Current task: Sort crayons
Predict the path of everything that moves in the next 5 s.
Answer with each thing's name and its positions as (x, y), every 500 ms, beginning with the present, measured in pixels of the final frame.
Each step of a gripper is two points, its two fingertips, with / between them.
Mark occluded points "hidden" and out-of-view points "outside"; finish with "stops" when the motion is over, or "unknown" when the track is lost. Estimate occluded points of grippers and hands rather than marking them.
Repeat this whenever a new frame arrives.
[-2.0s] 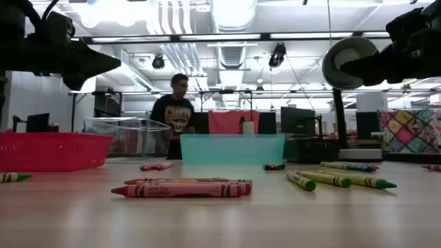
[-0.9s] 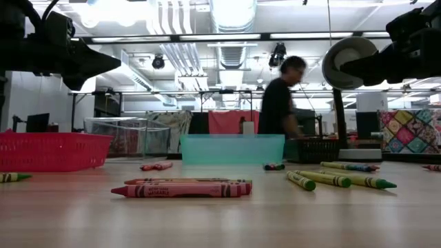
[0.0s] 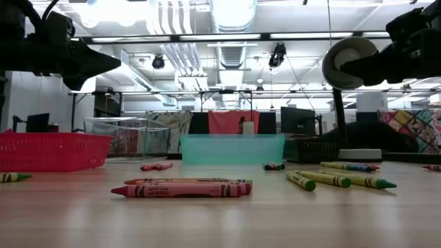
robot's left gripper: (120, 64)/(120, 64) (117, 42)/(117, 42) (124, 30)/(124, 30) (158, 49)/(158, 49) (176, 25)/(176, 25) (179, 38)/(179, 38) (191, 7)/(191, 7) (183, 28)/(183, 28) outside outside outside
robot's right gripper: (341, 82)/(339, 83) (338, 58)/(336, 62) (326, 53)/(325, 57) (330, 99)/(331, 104) (374, 122)/(379, 126) (384, 116)/(385, 119) (376, 114)/(376, 117) (342, 112)/(345, 116) (359, 120)/(363, 122) (361, 134)/(365, 135) (362, 150)/(373, 149)

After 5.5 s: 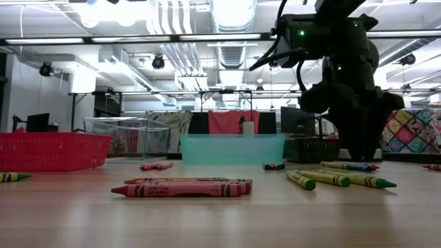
blue crayon: (353, 167) (353, 167) (353, 167) (353, 167) (353, 167) (347, 167) (340, 167) (338, 167) (332, 159) (320, 141) (304, 125)
green crayon: (337, 165) (337, 165) (337, 165) (337, 165) (337, 165) (334, 165) (318, 165) (312, 165) (300, 166) (287, 166) (286, 166)
robot's right gripper: (359, 160)/(369, 158) (356, 160)/(366, 158) (358, 160)/(368, 158) (353, 162)/(363, 160) (355, 169)/(366, 166) (350, 169)/(356, 168) (350, 171)/(354, 171) (349, 172)/(351, 172) (344, 167)/(345, 167) (316, 129)/(316, 129) (287, 109)/(288, 109)

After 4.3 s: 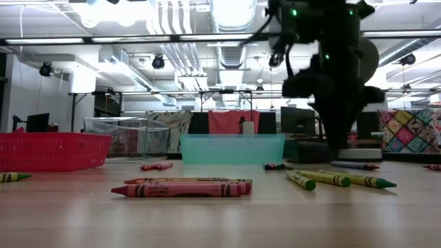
blue crayon: (327, 147) (310, 131) (294, 116) (300, 123) (302, 134) hidden hidden hidden hidden hidden hidden
robot's right gripper: (334, 147)/(335, 147) (290, 108)/(290, 108) (297, 118)/(298, 118) (303, 124)/(304, 124) (301, 133)/(301, 133) (304, 144)/(305, 144) (302, 144)/(303, 144) (302, 145)/(303, 145) (302, 145)/(302, 145) (299, 146)/(303, 145) (285, 133)/(290, 133)

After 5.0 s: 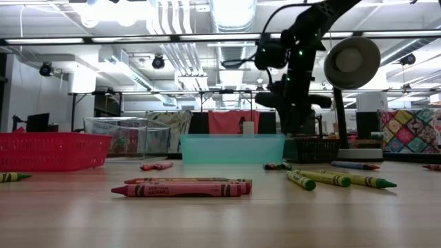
robot's left gripper: outside outside (168, 4)/(168, 4) (171, 30)/(171, 30) (125, 71)/(125, 71) outside outside outside outside outside outside
robot's right gripper: (285, 133)/(290, 133) (266, 99)/(271, 100) (272, 65)/(272, 66) (297, 18)/(292, 22) (291, 3)/(287, 7) (291, 3)/(288, 7) outside outside outside outside outside

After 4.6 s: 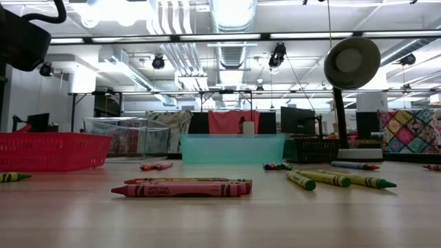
orange crayon: hidden hidden hidden hidden hidden (45, 117) (107, 100) (154, 111) (200, 121) (222, 135) (215, 146)
robot's left gripper: outside outside outside outside outside (41, 110)/(41, 110) (121, 100)/(121, 100) (181, 99)/(181, 99) (221, 117)/(221, 117) (220, 134)/(220, 134) (216, 147)/(216, 147)

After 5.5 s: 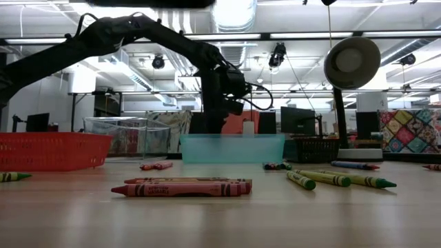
robot's left gripper: (215, 145)/(216, 145) (224, 103)/(224, 103) (227, 53)/(227, 51) (208, 41)/(208, 38) (180, 22)/(180, 19) (168, 14)/(168, 11) (168, 14)/(168, 11) (168, 14)/(167, 11) (164, 20)/(164, 17) stops
robot's right gripper: outside outside outside outside/(299, 0) (288, 15)/(289, 21) (305, 79)/(308, 84) (382, 137)/(386, 139) (382, 137)/(385, 137) (357, 145)/(362, 145) (338, 153)/(348, 152) (332, 169)/(345, 167)

